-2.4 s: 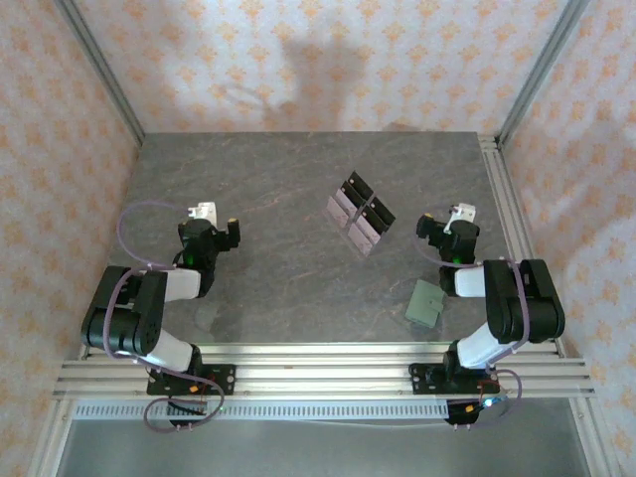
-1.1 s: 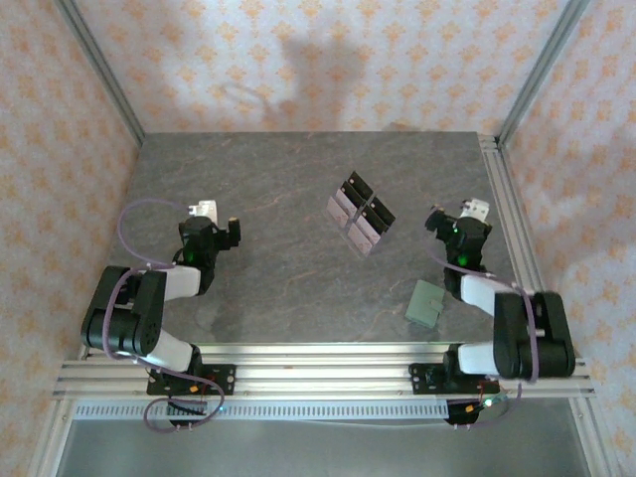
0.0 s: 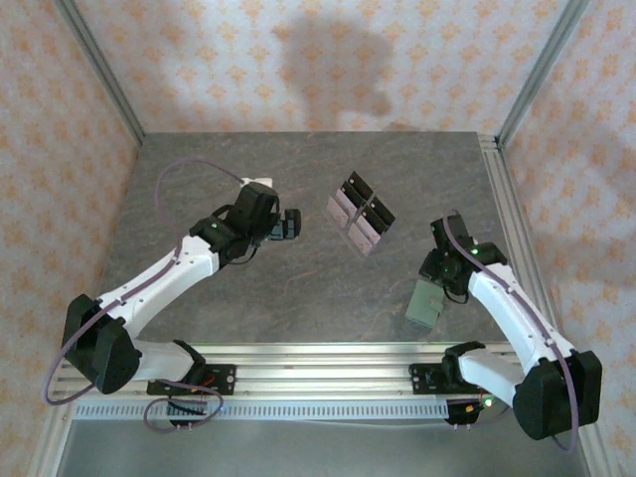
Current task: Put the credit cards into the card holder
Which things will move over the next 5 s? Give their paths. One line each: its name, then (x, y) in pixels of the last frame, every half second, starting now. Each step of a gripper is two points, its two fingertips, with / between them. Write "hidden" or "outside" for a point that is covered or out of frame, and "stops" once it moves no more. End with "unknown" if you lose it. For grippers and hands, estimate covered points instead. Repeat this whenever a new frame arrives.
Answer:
green card holder: (425, 303) (425, 303) (425, 303) (423, 303) (420, 303) (357, 282) (327, 277) (317, 273) (313, 268) stops
robot's left gripper: (255, 217)/(292, 217) (268, 227)/(304, 228) (275, 226)/(311, 228) (277, 226)/(312, 227) (277, 226)/(312, 227) (275, 226)/(310, 227) (257, 253)/(291, 249) (271, 257)/(302, 251) (282, 257)/(307, 248) (291, 251)/(309, 241) (300, 246)/(300, 246)
robot's right gripper: (431, 270)/(449, 280) (429, 290)/(443, 297) (427, 295)/(441, 302) (429, 300)/(437, 304) (425, 300)/(425, 300) (367, 273)/(367, 273) (329, 270)/(329, 270) (321, 264)/(321, 264) (319, 259)/(319, 259) stops

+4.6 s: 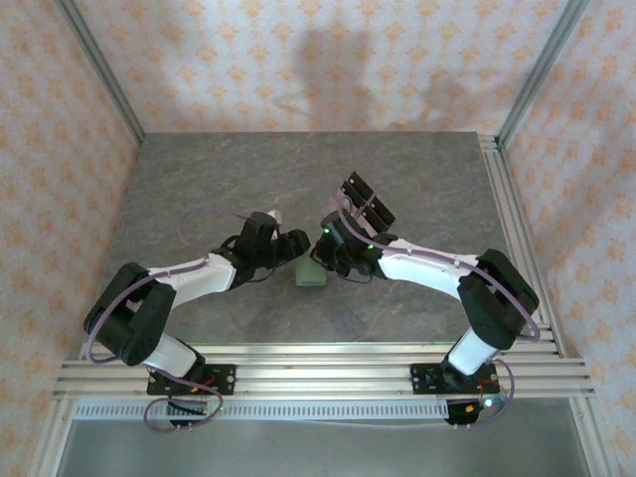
green card holder: (311, 265) (311, 264) (305, 264) (304, 265) (303, 265) (302, 265) (301, 265) (298, 269) stops
robot's left gripper: (293, 249)/(308, 241) (300, 246)/(300, 246) (295, 243)/(295, 243) (294, 244)/(295, 244) (294, 244)/(294, 244) (294, 245)/(294, 245) (292, 242)/(293, 242) (289, 248)/(291, 247) (263, 252)/(286, 247) (259, 248)/(291, 243) (249, 252)/(284, 247)
robot's right gripper: (315, 256)/(315, 256) (315, 255)/(315, 255) (332, 242)/(335, 244) (307, 250)/(319, 254) (304, 258)/(315, 262) (309, 261)/(309, 261) (330, 262)/(330, 262) (322, 261)/(322, 261) (318, 261)/(318, 261) stops

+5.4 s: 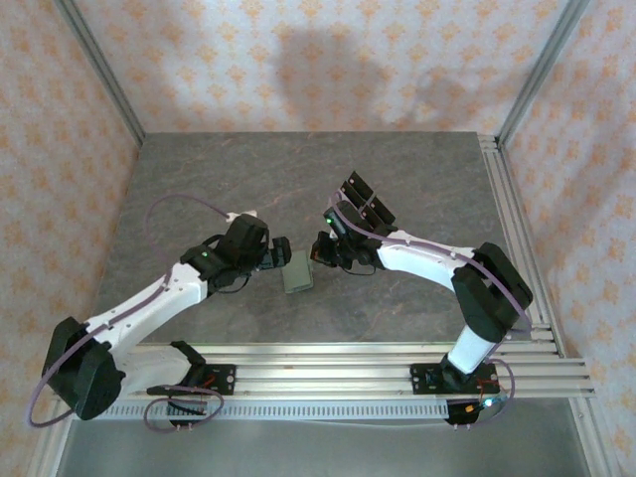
robot's left gripper: (248, 253)/(283, 248) (242, 257)/(278, 251) (244, 252)/(280, 245) (243, 252)/(278, 242) (252, 252)/(285, 243) (253, 257)/(286, 246) (246, 263)/(279, 253) (243, 264)/(276, 254) (244, 258)/(276, 249) (255, 256)/(281, 247) (265, 255)/(279, 250)
robot's right gripper: (314, 256)/(314, 256) (314, 254)/(314, 254) (309, 255)/(309, 255) (307, 253)/(307, 253) (304, 249)/(304, 249) (303, 243)/(303, 243) (331, 266)/(331, 266) (330, 268)/(336, 271) (341, 274)/(342, 275) stops

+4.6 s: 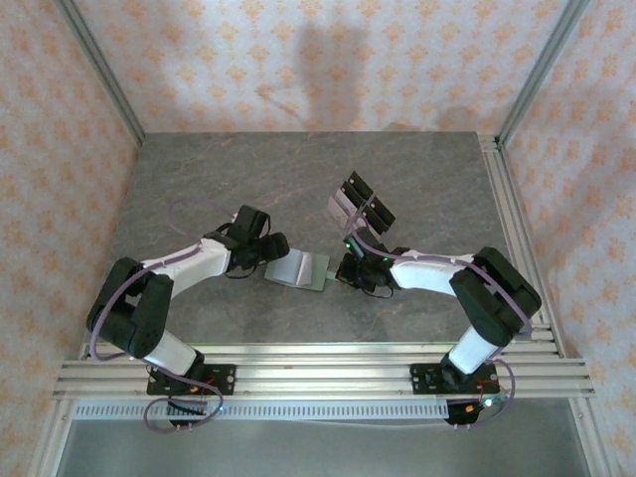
robot's left gripper: (259, 256)/(282, 247) (265, 255)/(276, 251) (266, 253)/(274, 249) (264, 258)/(277, 252) (266, 255)/(274, 251) (263, 256)/(275, 250) (267, 257)/(273, 254) (275, 250)/(275, 250) (265, 242)/(265, 242) (270, 247)/(270, 247) (287, 252)/(287, 252)
robot's right gripper: (343, 276)/(343, 276) (343, 276)/(343, 276) (343, 276)/(343, 276) (343, 276)/(343, 276) (343, 276)/(343, 276) (343, 276)/(343, 276) (343, 276)/(343, 276) (343, 276)/(343, 276) (335, 268)/(344, 272) (326, 256)/(334, 259) (320, 268)/(326, 270)

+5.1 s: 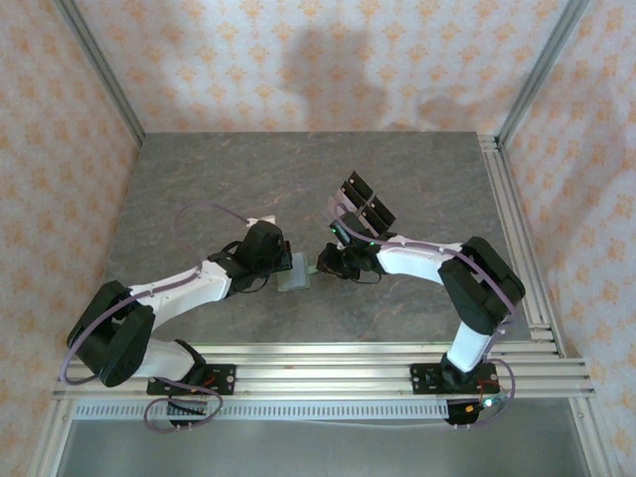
green card holder: (292, 271) (293, 271) (291, 271) (287, 272) (283, 273) stops
robot's left gripper: (287, 252)/(287, 252) (278, 251)/(278, 251) (257, 255)/(261, 253) (226, 259)/(258, 246) (226, 264)/(258, 251) (225, 275)/(258, 265) (223, 283)/(257, 275) (225, 281)/(259, 274) (225, 280)/(259, 272) (225, 279)/(258, 270) (213, 273)/(247, 260)
robot's right gripper: (320, 267)/(327, 270) (314, 259)/(322, 261) (287, 266)/(293, 267) (268, 264)/(274, 265) (267, 269)/(273, 271) (282, 249)/(289, 251) (295, 267)/(303, 268) (294, 265)/(303, 267) (290, 267)/(298, 269) (280, 265)/(288, 266) (267, 263)/(275, 264)

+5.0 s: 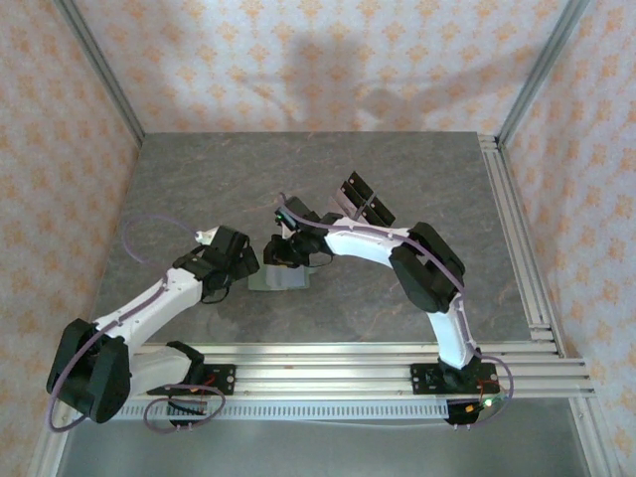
robot's left gripper: (212, 273)/(247, 260) (209, 273)/(244, 259) (209, 272)/(244, 259) (218, 275)/(253, 265) (225, 274)/(259, 265) (227, 278)/(261, 271) (225, 279)/(259, 272) (228, 270)/(263, 261) stops
robot's right gripper: (267, 263)/(275, 264) (258, 263)/(267, 265) (258, 264)/(268, 266) (304, 253)/(317, 254) (325, 262)/(325, 262) (333, 265)/(333, 265) (326, 261)/(333, 261) (335, 229)/(347, 228) (360, 241)/(369, 238) (363, 242)/(368, 240) (363, 236)/(363, 236)

